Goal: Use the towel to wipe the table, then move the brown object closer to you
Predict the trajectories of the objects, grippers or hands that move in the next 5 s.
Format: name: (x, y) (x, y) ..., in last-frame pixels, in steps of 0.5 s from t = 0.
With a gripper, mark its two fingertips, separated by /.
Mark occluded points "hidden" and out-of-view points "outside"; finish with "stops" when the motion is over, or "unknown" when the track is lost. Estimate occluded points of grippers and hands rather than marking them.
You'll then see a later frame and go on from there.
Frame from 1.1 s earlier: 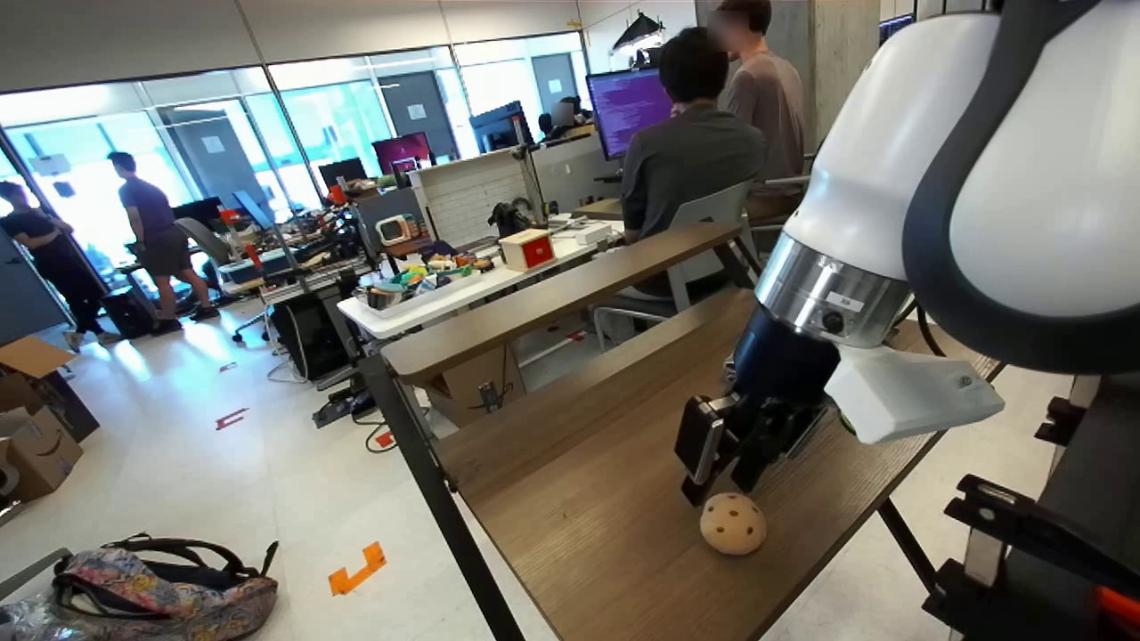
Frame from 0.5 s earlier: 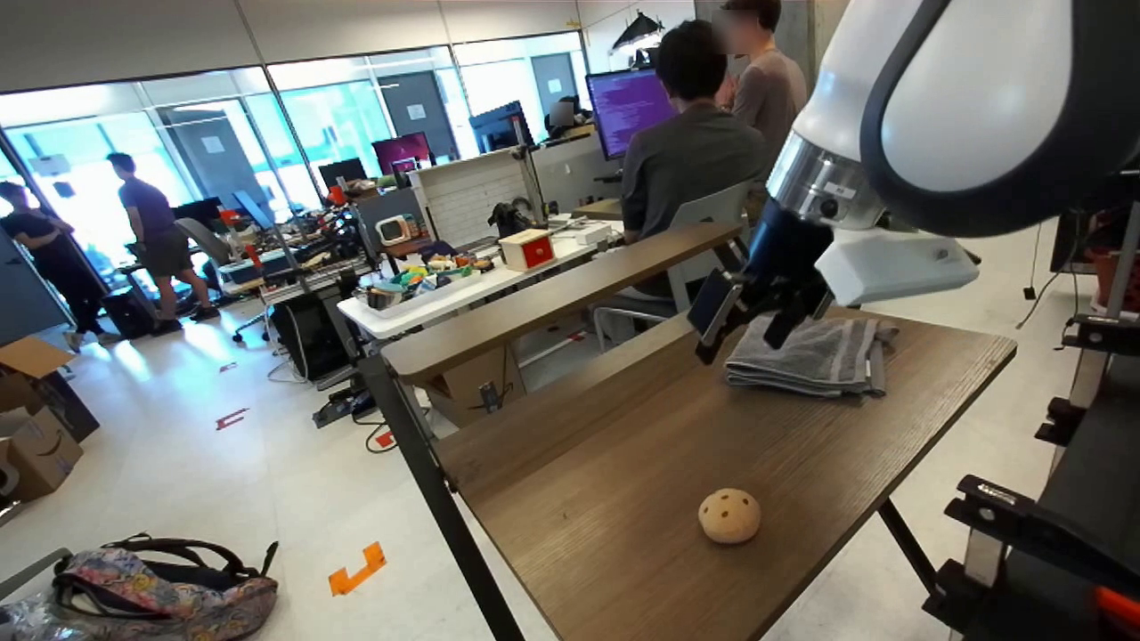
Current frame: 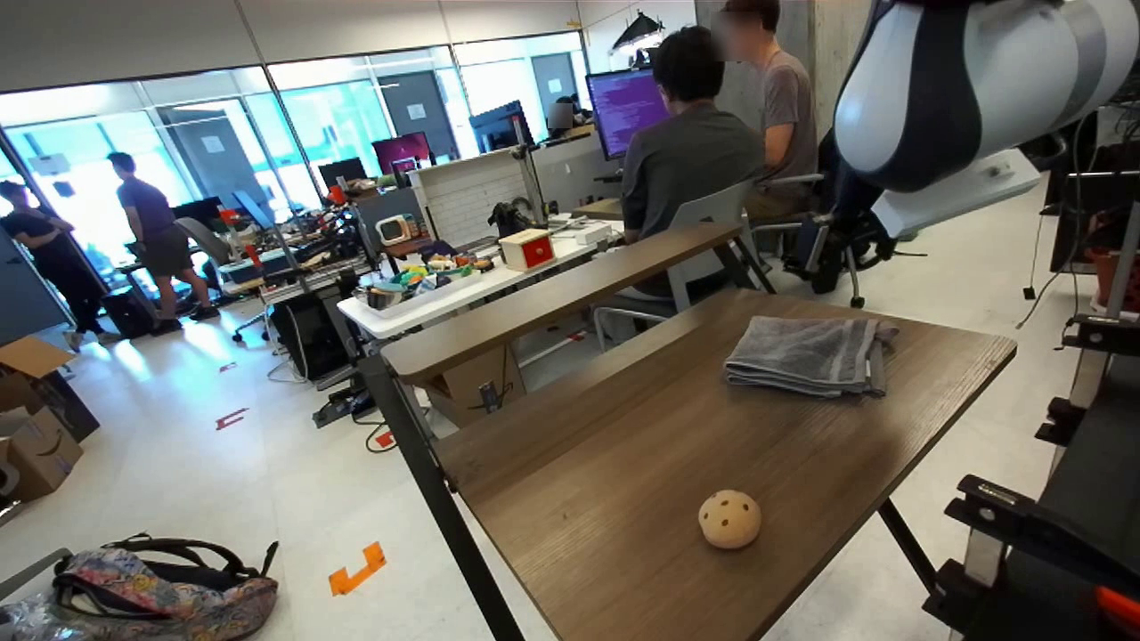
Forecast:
gray folded towel: (810, 356) (810, 356) (810, 356) (808, 358) (780, 379) (770, 383) (759, 386) (753, 389) (753, 390) (742, 393) (654, 432)
gripper: (877, 255)/(815, 278) (887, 324)/(826, 354) (870, 306)/(807, 330) (835, 338)/(767, 344) (807, 390)/(735, 389) (722, 401)/(653, 382) (722, 400)/(653, 380) (757, 355)/(687, 343) (801, 403)/(729, 398) (792, 413)/(721, 407) (686, 439)/(614, 422)

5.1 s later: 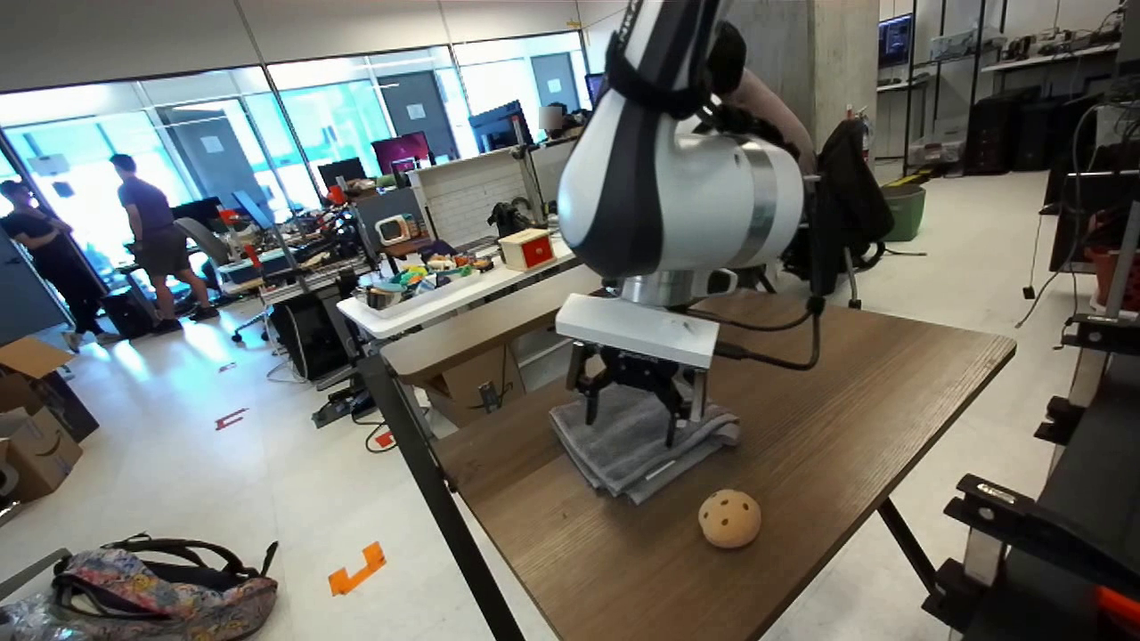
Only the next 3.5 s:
gray folded towel: (641, 438) (666, 420) (716, 389) (768, 357) (721, 394) (715, 401) (739, 383) (763, 365)
gripper: (669, 438)/(597, 420) (695, 408)/(633, 389) (728, 390)/(670, 371) (797, 361)/(739, 348) (778, 376)/(717, 364) (707, 428)/(641, 411) (773, 375)/(713, 361) (792, 346)/(730, 336)

